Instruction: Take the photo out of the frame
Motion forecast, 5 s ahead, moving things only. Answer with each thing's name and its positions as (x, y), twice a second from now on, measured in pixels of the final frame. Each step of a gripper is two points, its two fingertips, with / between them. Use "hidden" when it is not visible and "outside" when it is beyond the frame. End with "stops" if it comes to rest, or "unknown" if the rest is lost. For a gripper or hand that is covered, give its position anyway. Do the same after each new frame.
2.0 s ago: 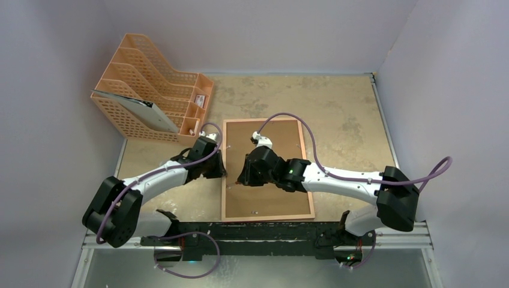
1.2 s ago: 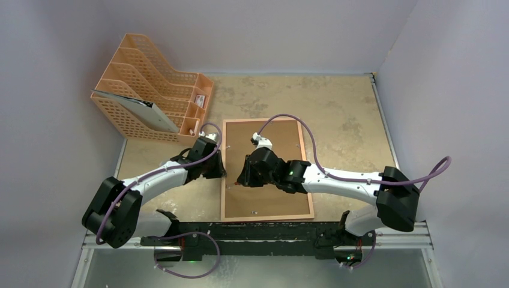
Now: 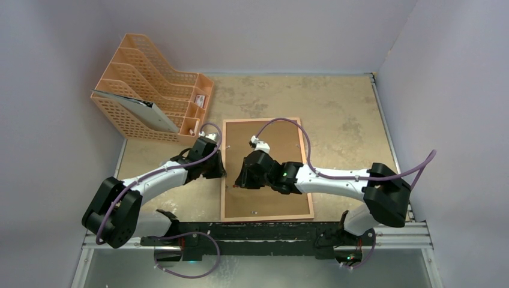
red-handled screwdriver: (237, 185) (238, 184) (241, 180) (248, 173) (270, 156) (294, 148) (310, 142) stops
robot's right gripper: (237, 182)/(241, 182) (238, 180)/(242, 181) (239, 179)/(243, 180) (243, 177)/(247, 177) (278, 147)/(282, 148) (303, 141)/(306, 142) (310, 136)/(313, 137) (307, 136)/(311, 137) (306, 138)/(310, 138) (307, 139)/(310, 140) (308, 143)/(311, 143)

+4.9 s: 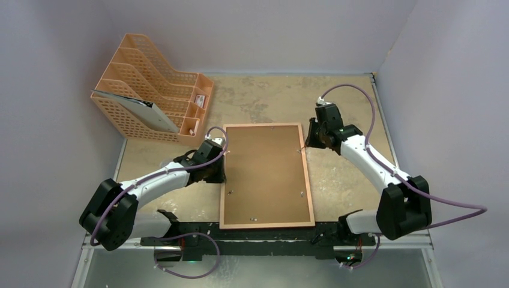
red-handled screwdriver: (309, 145) (309, 145) (308, 146) (307, 146) (306, 147) (305, 148) (305, 147) (305, 150) (305, 154) stops
robot's right gripper: (308, 142)/(311, 143) (308, 143)/(311, 143) (306, 144)/(310, 145) (302, 152)/(306, 152) (303, 148)/(307, 148) (304, 150)/(308, 150) (304, 150)/(308, 150) (304, 153)/(307, 153) stops

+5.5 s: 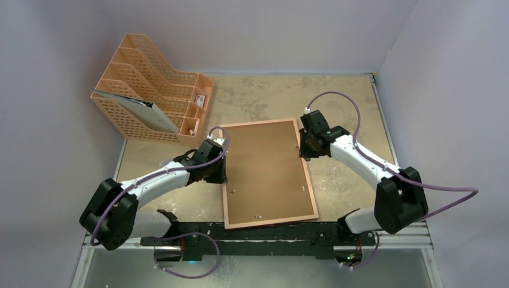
wooden picture frame: (265, 173) (267, 170) (268, 171) (270, 169) (274, 166) stops
red-handled screwdriver: (304, 155) (304, 151) (306, 151) (306, 147) (309, 142) (292, 146) (266, 156) (262, 162) (263, 160) (263, 153) (264, 150)
robot's left gripper: (223, 180)/(226, 180) (227, 179)/(230, 180) (227, 180)/(230, 180) (231, 181)/(234, 182) (230, 186)/(231, 187) (235, 154)/(243, 157) (249, 141)/(254, 150) (254, 160)/(255, 167) (258, 171)/(258, 172) (261, 165)/(262, 166) (264, 161)/(265, 162)
robot's right gripper: (302, 155)/(306, 155) (303, 150)/(307, 151) (304, 151)/(308, 152) (304, 146)/(308, 146) (307, 143)/(310, 143) (297, 140)/(300, 139) (269, 160)/(270, 158) (266, 164)/(267, 161) (264, 161)/(272, 148) (269, 141)/(278, 137) (268, 138)/(271, 136)

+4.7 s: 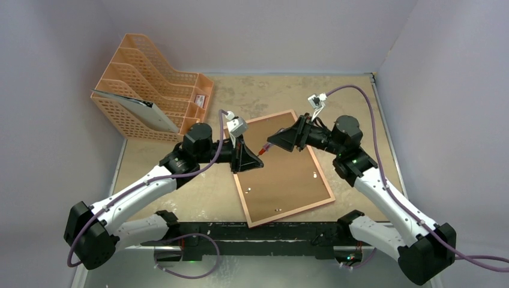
red-handled screwdriver: (263, 150) (264, 150) (267, 138) (282, 120) (293, 110) (298, 109) (301, 113) (304, 122) (305, 124) (305, 126) (306, 129)
robot's left gripper: (263, 162)/(263, 164) (265, 162)/(265, 163) (251, 152)/(263, 160) (224, 166)/(239, 168) (229, 167)/(237, 169) (229, 163)/(235, 165) stops
robot's right gripper: (268, 138)/(274, 135) (267, 136)/(269, 135) (269, 128)/(271, 128) (285, 106)/(288, 106) (294, 95)/(297, 95) (298, 101)/(301, 101) (299, 102)/(302, 102) (302, 114)/(305, 113) (304, 119)/(307, 119) (302, 109)/(306, 109) (305, 117)/(308, 117)

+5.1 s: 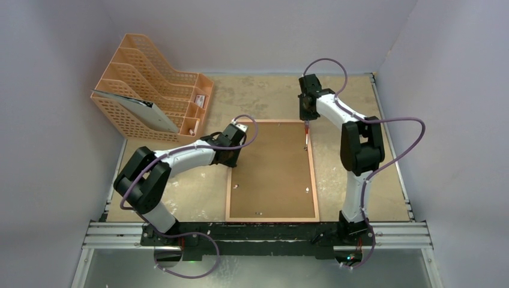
red-handled screwdriver: (306, 130) (306, 136) (308, 128) (308, 129) (309, 131) (306, 130) (289, 115) (256, 128) (242, 124) stops
robot's left gripper: (229, 161)/(233, 163) (229, 162)/(233, 163) (229, 162)/(233, 163) (229, 162)/(234, 163) (229, 162)/(234, 163) (230, 162)/(234, 164) (234, 163)/(238, 164) (232, 167)/(237, 168) (232, 173)/(237, 173) stops
robot's right gripper: (305, 119)/(309, 119) (304, 126)/(307, 126) (307, 115)/(310, 115) (309, 114)/(312, 114) (308, 119)/(311, 119) (307, 116)/(310, 117) (290, 98)/(293, 99) (255, 114)/(258, 115) (239, 109)/(242, 110) stops

